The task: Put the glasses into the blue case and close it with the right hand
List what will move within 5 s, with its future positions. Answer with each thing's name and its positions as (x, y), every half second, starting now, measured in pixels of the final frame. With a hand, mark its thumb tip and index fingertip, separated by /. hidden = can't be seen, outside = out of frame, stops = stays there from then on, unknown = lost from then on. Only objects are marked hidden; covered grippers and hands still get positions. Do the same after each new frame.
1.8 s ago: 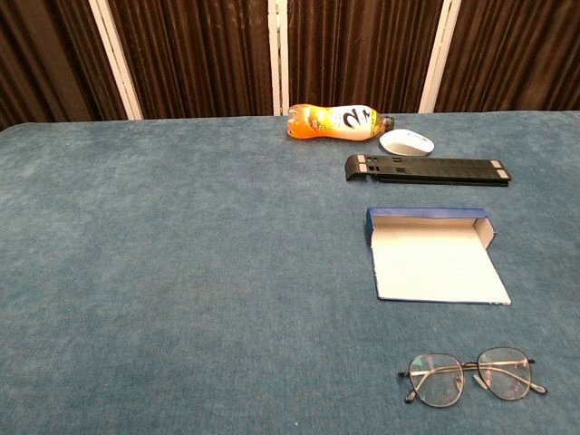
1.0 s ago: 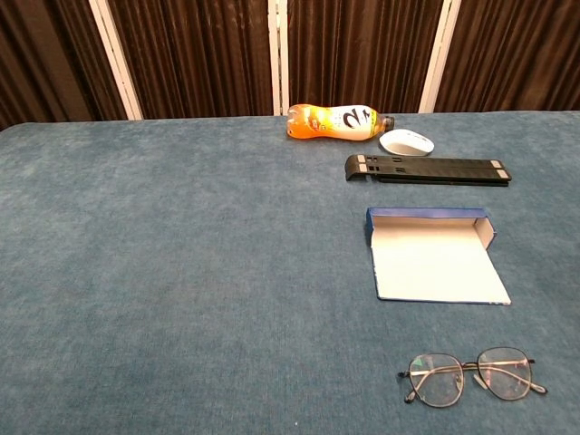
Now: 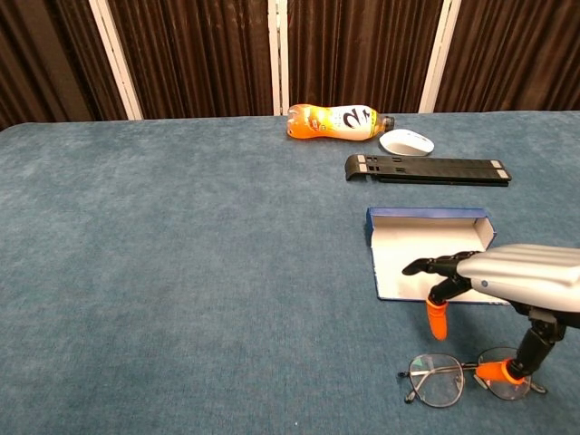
wire-frame glasses: (471, 377) (471, 377) (474, 375) (458, 329) (438, 273) (427, 237) (426, 238) (426, 239) (428, 237) (432, 234) (439, 230)
right robot hand: (478, 371)/(440, 338) (479, 380)/(451, 352) (476, 374)/(465, 358) (458, 324)/(456, 318) (438, 269)/(437, 264) (426, 233)/(426, 228) (432, 237)/(423, 219) (426, 245)/(395, 185) (414, 248)/(375, 167) (409, 245)/(374, 166) (420, 243)/(383, 161)

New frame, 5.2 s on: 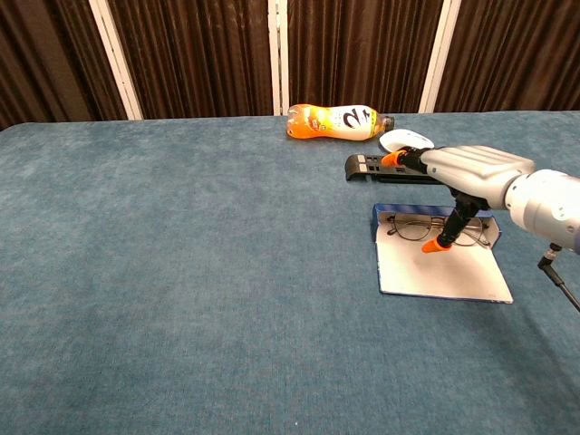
wire-frame glasses: (439, 230) (439, 230) (439, 230) (439, 230) (439, 229) (439, 224) (437, 217) (440, 222) (451, 243) (454, 265) (451, 274)
blue glasses case: (440, 253) (440, 253) (440, 253) (440, 253) (440, 251) (442, 242) (439, 222) (442, 228) (455, 248) (457, 267) (452, 274)
right robot hand: (423, 249)/(382, 162) (431, 292)/(381, 215) (430, 304)/(382, 231) (431, 304)/(389, 238) (431, 301)/(394, 246) (440, 287)/(408, 242) (437, 251)/(412, 226) (449, 251)/(430, 231) (479, 253)/(464, 239) (481, 262)/(465, 252) (466, 265)/(447, 255)

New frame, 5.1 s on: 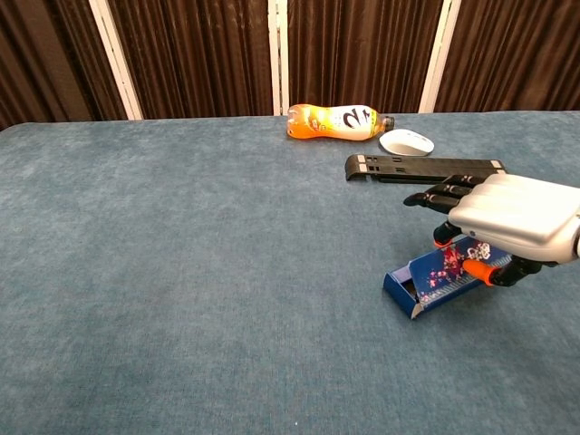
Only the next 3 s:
right robot hand: (464, 265)/(444, 254) (461, 268)/(392, 181) (493, 288)/(407, 206) (481, 303)/(406, 237) (468, 295)/(420, 256) (488, 287)/(411, 212) (543, 237)/(464, 127)

